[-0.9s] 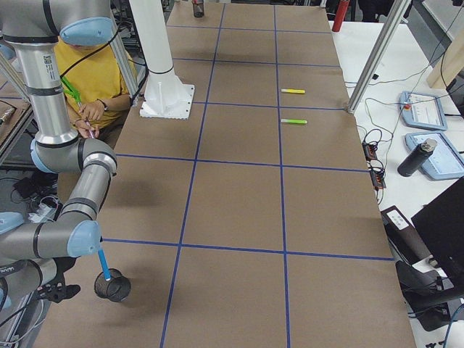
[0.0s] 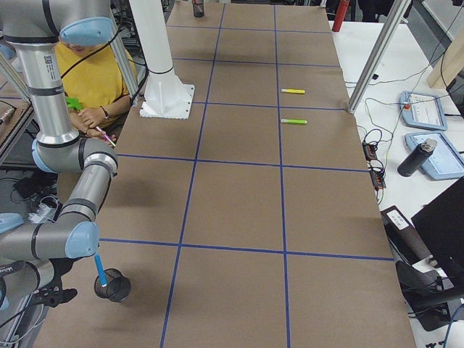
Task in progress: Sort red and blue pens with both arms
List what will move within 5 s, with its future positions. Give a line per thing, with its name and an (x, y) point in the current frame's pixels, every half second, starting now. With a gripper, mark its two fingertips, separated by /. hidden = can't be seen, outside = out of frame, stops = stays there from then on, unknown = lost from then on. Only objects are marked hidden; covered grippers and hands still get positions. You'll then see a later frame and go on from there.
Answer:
blue marker pen: (100, 270) (105, 274) (111, 278) (116, 282) stops
robot gripper: (97, 252)/(96, 249) (99, 253)/(98, 249) (102, 254)/(100, 250) (104, 255)/(102, 251) (117, 264)/(114, 259) (131, 274)/(128, 269) (154, 282)/(152, 276) (196, 284)/(195, 279) (236, 285)/(237, 280) (242, 267)/(243, 263) (248, 249)/(249, 245)

